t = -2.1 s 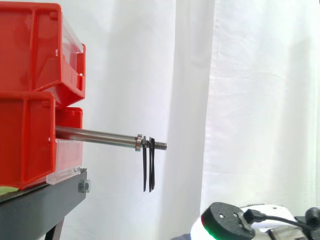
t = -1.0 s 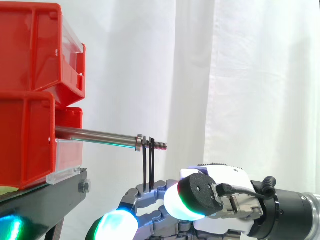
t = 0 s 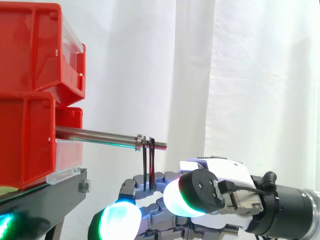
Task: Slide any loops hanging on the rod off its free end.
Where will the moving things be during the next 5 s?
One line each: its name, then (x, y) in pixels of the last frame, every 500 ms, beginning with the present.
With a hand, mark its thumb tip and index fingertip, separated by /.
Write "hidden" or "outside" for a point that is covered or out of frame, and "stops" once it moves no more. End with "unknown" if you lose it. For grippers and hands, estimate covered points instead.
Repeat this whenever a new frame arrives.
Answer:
black rubber loop: (145, 164) (145, 164) (146, 164) (147, 163) (149, 162) (151, 162) (156, 167) (171, 182) (194, 183) (222, 188) (222, 181)
black rubber loop: (152, 164) (152, 164) (152, 164) (153, 164) (155, 163) (157, 162) (162, 167) (177, 182) (200, 182) (228, 187) (231, 182)
steel rod with threaded end: (107, 139) (107, 139) (107, 139) (107, 139) (107, 139) (107, 139) (109, 141) (114, 148) stops
robot hand with glowing fingertips: (167, 202)/(129, 227) (169, 182)/(131, 209) (169, 179)/(137, 203) (168, 176)/(144, 198) (165, 171)/(151, 192) (162, 179)/(159, 192) (168, 186)/(167, 197) (189, 198)/(188, 210) (215, 193)/(213, 205) (242, 196)/(239, 207) (246, 190)/(240, 199)

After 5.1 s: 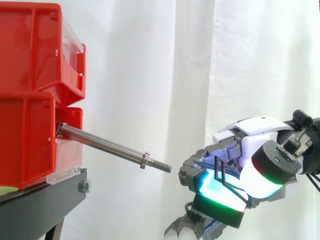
black rubber loop: (222, 179) (224, 173) (225, 166) (225, 161) (224, 157) (223, 153) (222, 150) (223, 150) (224, 150) (225, 151) (231, 164)
black rubber loop: (231, 181) (235, 177) (238, 173) (242, 170) (247, 169) (252, 168) (255, 168) (256, 168) (256, 168) (257, 168) (265, 174)
robot hand with glowing fingertips: (247, 189)/(241, 197) (252, 179)/(244, 187) (257, 170)/(248, 177) (256, 162)/(248, 171) (251, 155)/(245, 168) (246, 148)/(243, 165) (244, 146)/(242, 163) (245, 147)/(244, 163) (246, 146)/(246, 162) (248, 146)/(247, 160) (251, 153)/(255, 169)

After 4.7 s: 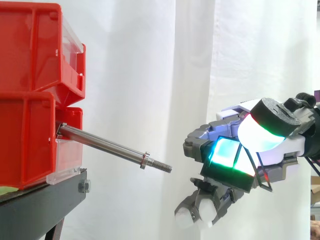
black rubber loop: (225, 151) (235, 173) (236, 183) (240, 192) (248, 201) (256, 208) (261, 215) (260, 218) (260, 211) (264, 186) (265, 170)
black rubber loop: (257, 169) (270, 178) (268, 184) (270, 191) (277, 198) (278, 192) (287, 197) (291, 201) (292, 196) (298, 173) (300, 157)
robot hand with glowing fingertips: (248, 146)/(248, 160) (253, 158)/(260, 175) (250, 166)/(259, 182) (250, 175)/(261, 189) (255, 182)/(269, 195) (256, 187)/(275, 199) (262, 191)/(283, 201) (266, 188)/(285, 197) (268, 181)/(286, 190) (279, 156)/(293, 166) (283, 140)/(295, 150)

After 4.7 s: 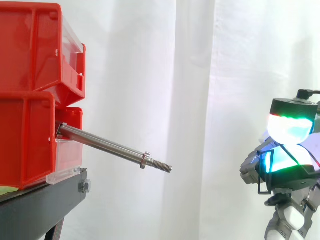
black rubber loop: (266, 172) (264, 170) (261, 168) (260, 167) (255, 163) (257, 156) (267, 149) (278, 143) (267, 155) (265, 157) hidden
black rubber loop: (302, 160) (300, 155) (298, 151) (297, 147) (290, 149) (292, 145) (301, 142) (310, 139) (298, 155) (297, 159) hidden
robot hand with glowing fingertips: (285, 141)/(297, 151) (281, 140)/(293, 150) (277, 138)/(290, 148) (275, 137)/(289, 148) (271, 137)/(283, 145) (275, 133)/(285, 141) (287, 128)/(295, 136) (298, 123)/(304, 131) (286, 140)/(291, 149) (283, 145)/(289, 153) (302, 155)/(304, 165)

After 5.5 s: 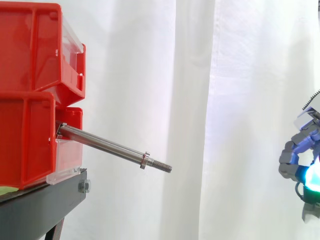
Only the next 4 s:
black rubber loop: hidden (318, 178) (298, 197) (278, 172) (266, 157) stops
robot hand with glowing fingertips: (319, 165)/(319, 177) (306, 161)/(311, 170) (286, 181)/(292, 190) (268, 155)/(273, 165) (256, 140)/(261, 150) stops
human hand on the left: outside outside (170, 205)/(146, 205) (177, 180)/(163, 180) (182, 164)/(174, 166) outside outside outside outside
human hand on the right: outside outside (311, 234)/(318, 239) (308, 235)/(314, 239) (306, 237)/(312, 239) (305, 238)/(312, 239) outside outside outside

